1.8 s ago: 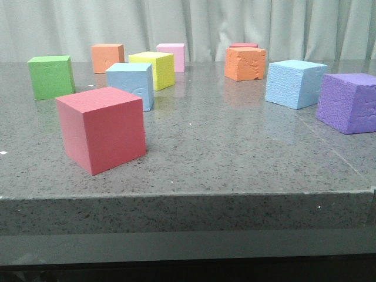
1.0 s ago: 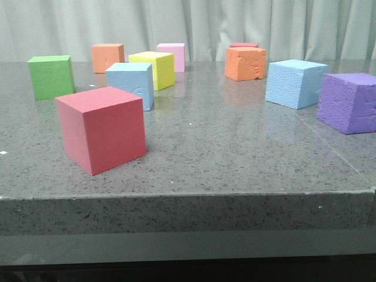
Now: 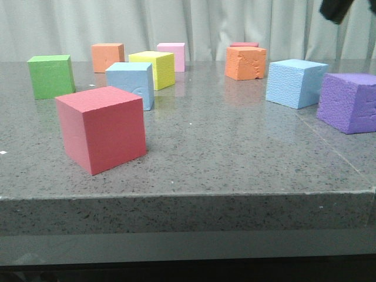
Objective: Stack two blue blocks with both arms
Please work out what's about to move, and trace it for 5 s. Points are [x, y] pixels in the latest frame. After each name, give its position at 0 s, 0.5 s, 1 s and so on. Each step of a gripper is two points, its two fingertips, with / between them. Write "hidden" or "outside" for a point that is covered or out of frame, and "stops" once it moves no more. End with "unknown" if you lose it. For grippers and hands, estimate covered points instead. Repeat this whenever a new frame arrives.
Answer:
light blue textured foam block: [295, 84] [295, 84] [294, 80] [288, 58] [235, 54] [199, 74] [203, 91] stops
robot's right gripper: outside [270, 38]/[302, 40] [271, 57]/[302, 57] [275, 61]/[299, 62] [211, 17]/[238, 24] [177, 42]/[213, 46] [173, 70]/[209, 74] [168, 65]/[209, 71] outside/[203, 4] outside outside

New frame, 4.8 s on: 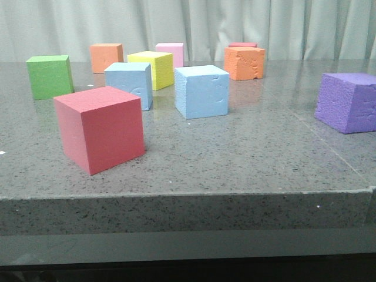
light blue smooth foam block: [130, 86] [130, 86] [130, 86] [130, 86] [130, 86] [130, 86] [130, 86] [130, 86] [132, 59] [156, 28] [196, 29]
robot's left gripper: outside outside outside outside outside outside [117, 36]/[160, 28] [119, 55]/[161, 49] [125, 46]/[152, 42] outside outside

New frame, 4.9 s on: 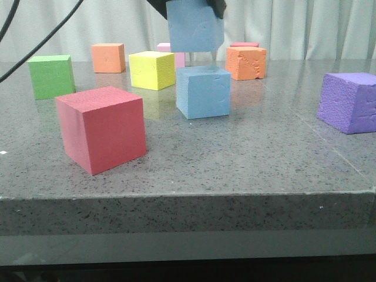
light blue smooth foam block: [195, 25] [199, 43] [200, 46] stops
robot's left gripper: outside [193, 3]/outside [190, 16]/[229, 7] outside outside outside outside outside outside outside outside

